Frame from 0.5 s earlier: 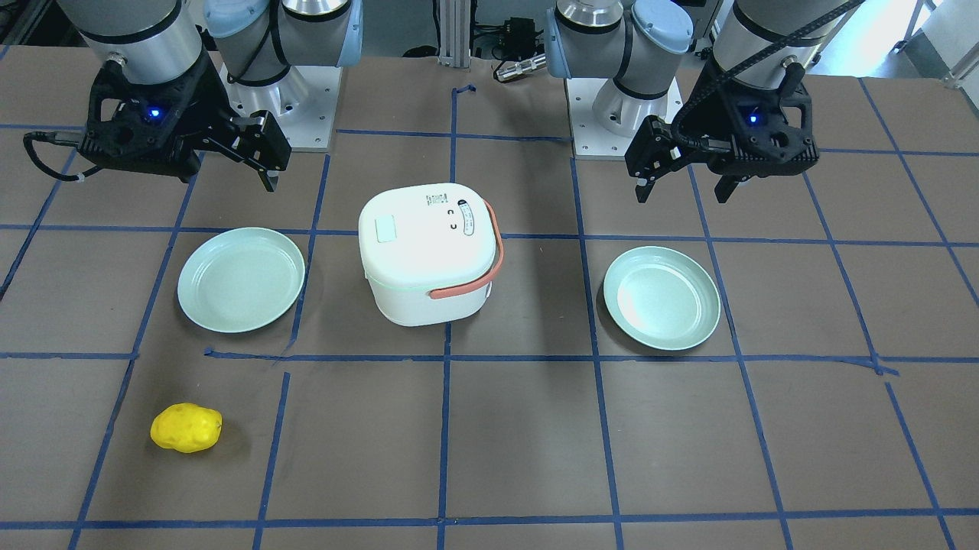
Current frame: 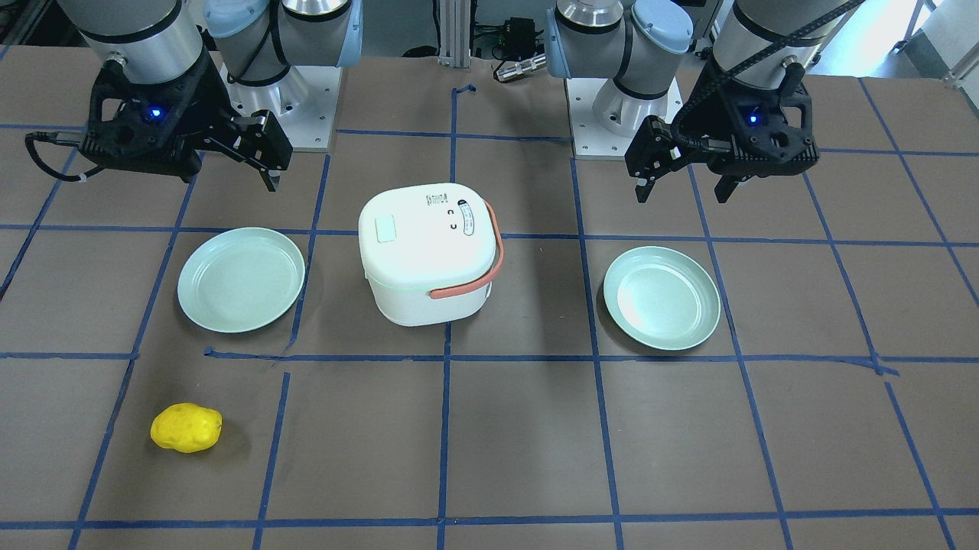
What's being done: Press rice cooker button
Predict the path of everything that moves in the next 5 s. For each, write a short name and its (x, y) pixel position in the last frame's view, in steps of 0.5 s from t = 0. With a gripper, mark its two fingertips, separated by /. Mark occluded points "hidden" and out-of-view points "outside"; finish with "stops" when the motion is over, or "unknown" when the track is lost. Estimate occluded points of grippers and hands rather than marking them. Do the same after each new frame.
robot's right gripper: (271, 186)/(194, 177) (272, 184)/(194, 176) (270, 182)/(191, 173) (268, 182)/(189, 172) (269, 184)/(191, 174) (270, 187)/(196, 178) (287, 188)/(277, 187) (332, 203)/(332, 203) (359, 224)/(359, 224) (371, 229)/(371, 229) (374, 231)/(374, 231)

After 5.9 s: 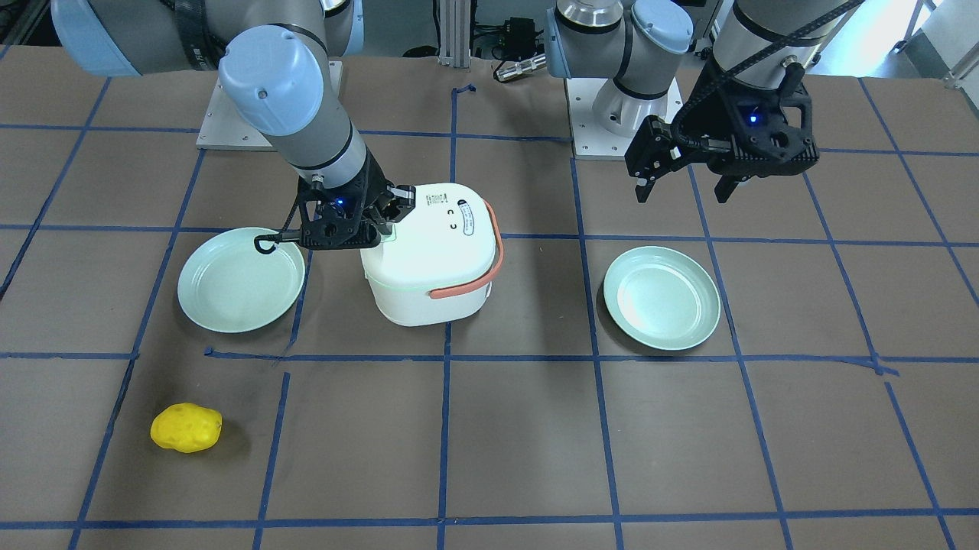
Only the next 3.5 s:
white rice cooker lid: (427, 231) (429, 227) (431, 224) (438, 218) (457, 204) (476, 190) (485, 183) (485, 183)
robot's right gripper: (385, 230)/(385, 230) (385, 231)/(385, 231) (384, 231)/(384, 231) (396, 216)/(372, 213) (375, 209)/(306, 198) (316, 218)/(242, 208) (295, 188)/(218, 183) (295, 152)/(218, 149)

